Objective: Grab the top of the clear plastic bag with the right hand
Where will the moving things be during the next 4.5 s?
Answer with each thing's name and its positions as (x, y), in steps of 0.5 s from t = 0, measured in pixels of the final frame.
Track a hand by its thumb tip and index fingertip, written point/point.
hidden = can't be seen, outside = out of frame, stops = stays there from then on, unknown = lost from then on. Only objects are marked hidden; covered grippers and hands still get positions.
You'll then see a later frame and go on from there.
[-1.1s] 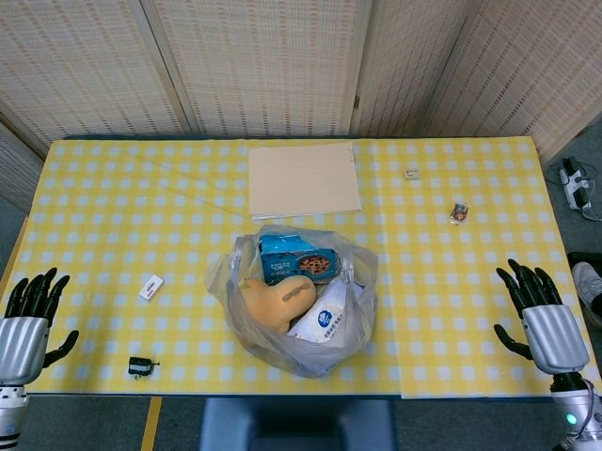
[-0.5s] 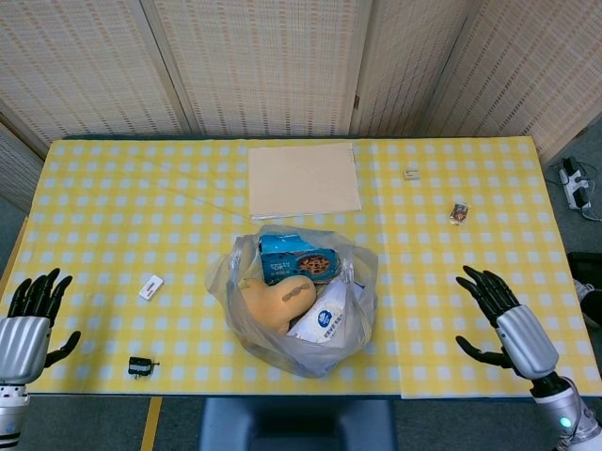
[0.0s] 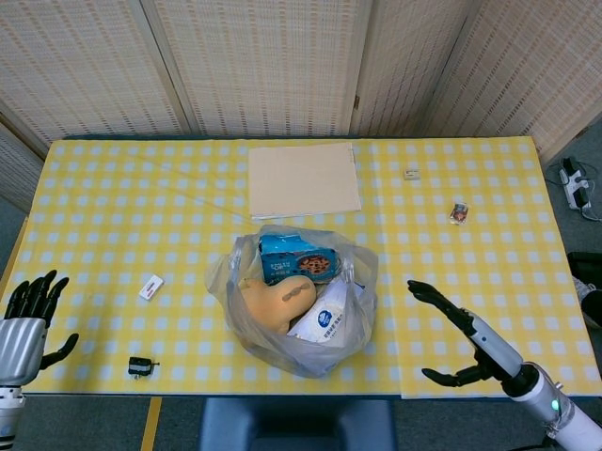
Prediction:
left robot hand: (76, 335)/(68, 278) (70, 334)/(58, 277) (65, 334)/(53, 276) (64, 334)/(50, 277) (63, 336)/(48, 278) (58, 337)/(41, 279) (54, 338)/(36, 280) (54, 338)/(35, 279) (51, 338)/(31, 279) (48, 338)/(27, 279)
right robot hand: (422, 370)/(414, 294) (403, 369)/(378, 287) (386, 359)/(359, 279) (362, 352)/(336, 276) (332, 352)/(305, 276) (294, 344)/(268, 271) (263, 335)/(239, 265) (233, 330)/(207, 260) (217, 306)/(189, 261) (225, 261)/(217, 270)

